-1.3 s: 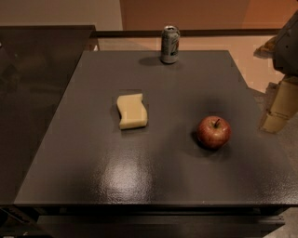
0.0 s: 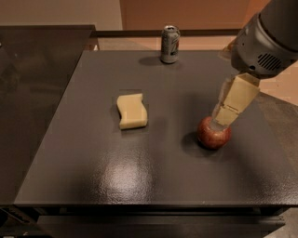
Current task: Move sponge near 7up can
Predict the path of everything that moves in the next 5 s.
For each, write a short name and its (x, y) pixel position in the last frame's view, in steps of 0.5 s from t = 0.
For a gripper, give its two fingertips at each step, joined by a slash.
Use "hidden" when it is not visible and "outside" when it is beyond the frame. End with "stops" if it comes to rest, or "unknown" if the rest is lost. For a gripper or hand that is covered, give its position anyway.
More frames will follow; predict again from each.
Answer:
yellow sponge: (132, 111) (132, 111) (132, 111) (132, 111) (132, 111) (132, 111) (131, 112) (130, 113) (129, 113) (139, 104) (149, 95)
robot gripper: (217, 127)/(220, 55) (190, 132)/(200, 65) (165, 132)/(181, 73) (145, 132)/(163, 79) (131, 132)/(146, 85) (126, 137)/(141, 92) (125, 136)/(138, 97) (125, 132)/(137, 102) (125, 130)/(136, 104) (135, 120)/(147, 96) (146, 111)/(157, 87)

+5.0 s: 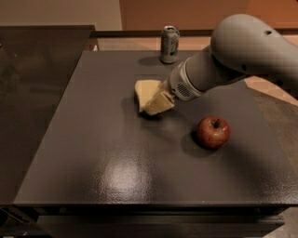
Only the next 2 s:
yellow sponge: (149, 95) (167, 84) (180, 77) (183, 71) (186, 66)
robot gripper: (146, 111)/(157, 87) (163, 98)/(174, 77) (175, 89)/(186, 70) (178, 83)/(188, 66) (181, 77)/(190, 61)

